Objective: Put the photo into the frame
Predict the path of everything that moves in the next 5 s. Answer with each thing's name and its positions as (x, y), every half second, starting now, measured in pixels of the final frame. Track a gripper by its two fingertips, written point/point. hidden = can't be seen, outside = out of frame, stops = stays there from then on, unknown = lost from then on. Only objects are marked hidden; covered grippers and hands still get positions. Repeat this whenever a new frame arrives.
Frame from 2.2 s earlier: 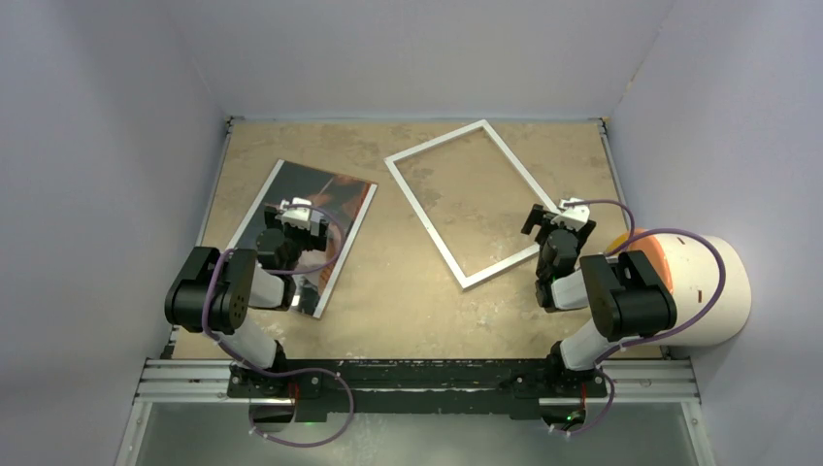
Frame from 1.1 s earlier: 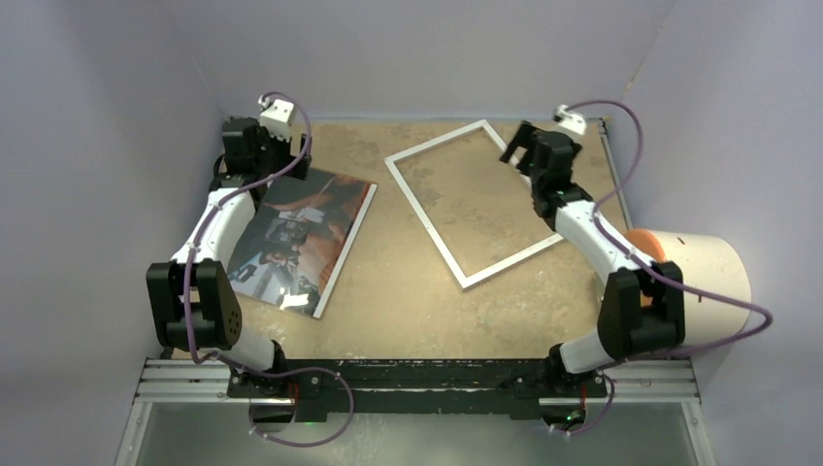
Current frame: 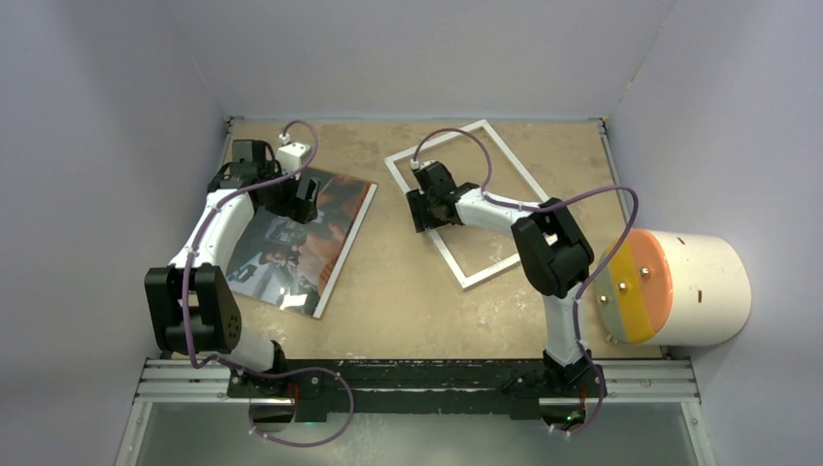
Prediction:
wooden picture frame: (475, 201) (476, 206) (447, 198) (409, 193) (387, 193) (394, 190) (409, 186) (430, 185) (433, 206) (435, 225) (434, 238)
robot's left gripper: (285, 202)/(316, 215) (288, 209)/(319, 222) (284, 203)/(316, 216) (273, 199)/(307, 209) (276, 190)/(309, 198) (292, 161)/(325, 172) (339, 129)/(372, 146) (327, 185)/(358, 203) (327, 206)/(355, 228) (336, 212)/(360, 237) (339, 211)/(363, 237)
robot's right gripper: (419, 226)/(439, 220) (421, 226)/(428, 224) (390, 210)/(396, 209) (357, 180)/(363, 182) (345, 156)/(349, 160) (372, 154)/(374, 159) (408, 136)/(417, 158) (431, 137)/(447, 149) (470, 178)/(480, 180) (486, 226)/(495, 228) (488, 235)/(499, 237)

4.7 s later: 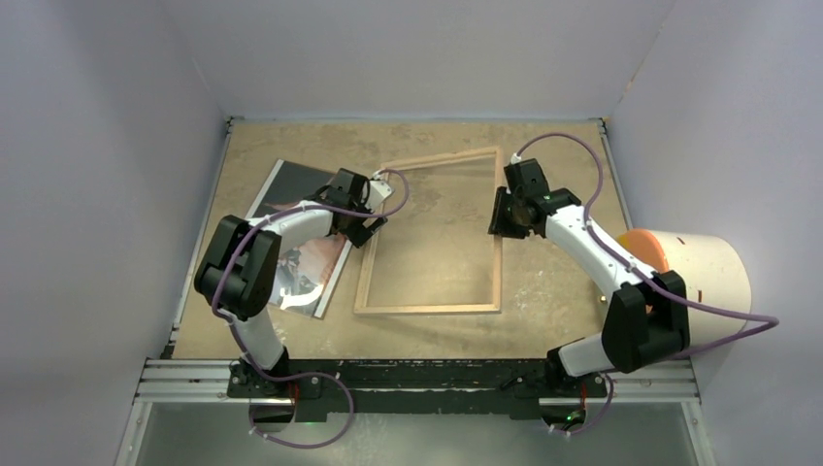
wooden picture frame: (435, 232) (433, 244) (438, 245) (447, 246) stops
robot's left gripper: (337, 211)/(361, 236) (339, 211)/(363, 237) (345, 220)/(367, 247) (359, 218)/(380, 247) (277, 170)/(309, 188) (191, 180)/(230, 188) (192, 198)/(229, 202) (194, 201)/(231, 206) (207, 210)/(244, 215) (188, 193)/(227, 199) (189, 206)/(225, 212)
robot's right gripper: (490, 231)/(501, 233) (489, 237)/(500, 239) (499, 236)/(510, 240) (506, 225)/(531, 234) (394, 191)/(423, 194) (344, 239)/(371, 239) (348, 226)/(371, 231) (336, 217)/(356, 226) (331, 220)/(350, 230) (349, 209)/(369, 219) (349, 195)/(366, 205)

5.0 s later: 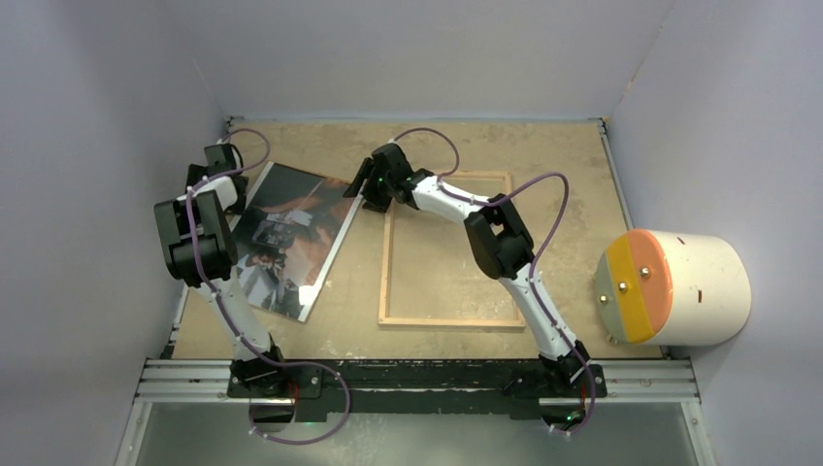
robot's left gripper: (188, 206)/(224, 212) (202, 214)/(238, 221) stops
robot's right gripper: (349, 196)/(366, 206) (349, 191)/(365, 201) (349, 193)/(364, 202) (344, 197)/(362, 205) (346, 203)/(365, 209) (352, 206)/(372, 212) (350, 206)/(366, 212) (348, 204)/(361, 209) (343, 203)/(359, 208) (345, 213)/(361, 218) (344, 211)/(359, 216)

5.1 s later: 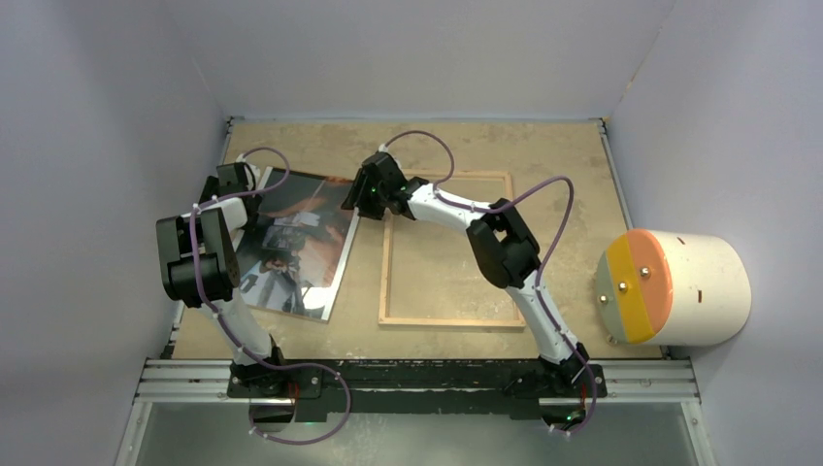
clear glazing sheet: (293, 241) (304, 242) (315, 243) (326, 244) (337, 244) (348, 245) (359, 246) (370, 247) (381, 248) (392, 249) (403, 250)
robot's left gripper: (204, 216)/(238, 226) (204, 216)/(238, 226) (203, 217)/(238, 227) (193, 201)/(230, 211) (290, 182)/(318, 205) (328, 196)/(352, 220) (338, 199)/(362, 223) (325, 196)/(349, 220) (323, 202)/(347, 226) (323, 203)/(347, 227) (323, 211)/(347, 235)
robot's right gripper: (343, 208)/(357, 214) (325, 201)/(340, 207) (325, 203)/(329, 205) (381, 186)/(381, 186) (485, 202)/(485, 202) (500, 213)/(500, 213) (499, 215)/(499, 215) (494, 214)/(494, 214) (472, 214)/(499, 227) (468, 245)/(496, 259) (458, 266)/(482, 286)

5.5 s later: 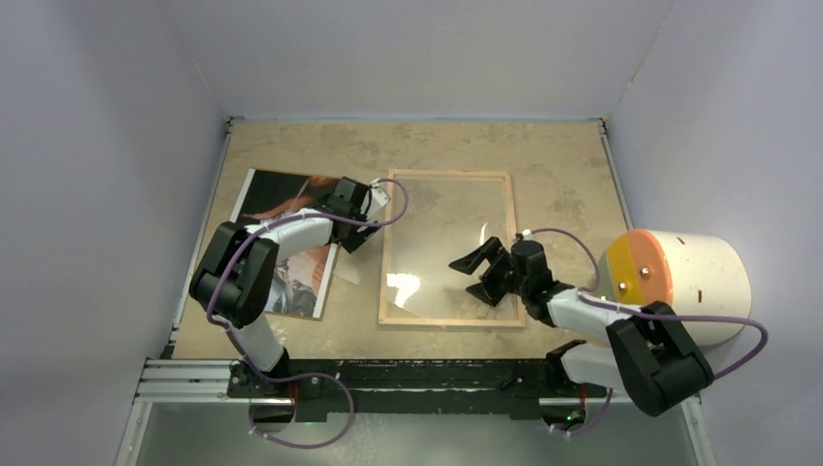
clear glazing sheet: (415, 251) (421, 246) (426, 241) (431, 236) (436, 231) (442, 226) (447, 221) (452, 216) stops
robot's left gripper: (327, 215)/(350, 240) (330, 217)/(352, 243) (330, 219)/(352, 245) (331, 220)/(353, 246) (333, 220)/(354, 247) (335, 220)/(355, 248) (335, 220)/(355, 248) (338, 204)/(361, 231) (368, 219)/(391, 240) (377, 229)/(391, 244) (367, 233)/(378, 245)
robot's right gripper: (451, 265)/(466, 286) (455, 254)/(463, 276) (460, 264)/(476, 285) (456, 255)/(470, 277) (455, 247)/(460, 267) (446, 235)/(452, 249) (450, 246)/(453, 249) (474, 229)/(474, 229) (494, 209)/(494, 209) (491, 217)/(491, 217) (481, 232)/(481, 232)

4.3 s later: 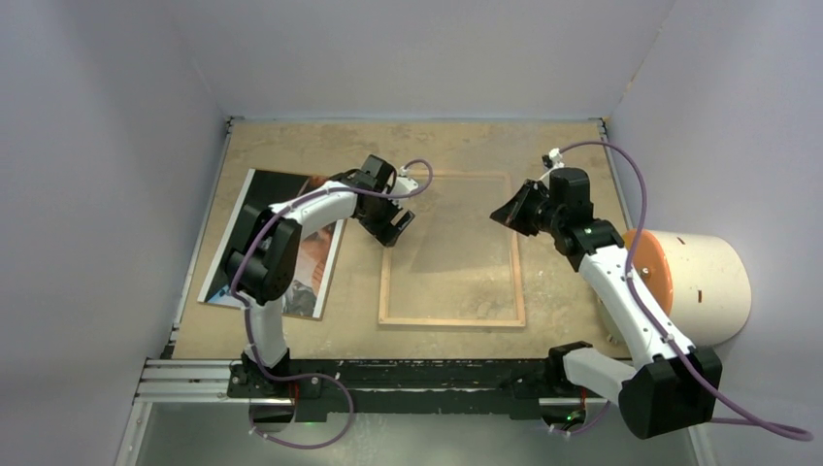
wooden picture frame: (451, 247) (449, 247) (446, 247) (444, 247) (441, 247) (438, 247) (436, 247) (433, 247) (431, 247) stops
clear glazing sheet: (460, 209) (457, 211) (454, 213) (451, 215) (448, 217) (445, 220) (441, 222) (438, 224) (435, 226) (432, 229) (429, 231)
robot's left gripper: (374, 225)/(394, 243) (372, 232)/(383, 244) (355, 224)/(375, 245) (306, 171)/(336, 188) (292, 202)/(321, 216) (312, 221)/(338, 239) (319, 222)/(344, 240) (318, 223)/(343, 242) (318, 223)/(342, 242) (321, 227)/(344, 246) (323, 229)/(346, 248)
robot's right gripper: (493, 215)/(493, 215) (484, 227)/(484, 227) (478, 229)/(478, 229) (447, 202)/(447, 202) (450, 237)/(450, 237) (456, 262)/(465, 269) (459, 252)/(480, 263) (463, 244)/(483, 255) (464, 237)/(479, 246) (466, 236)/(466, 236) (459, 236)/(459, 236)

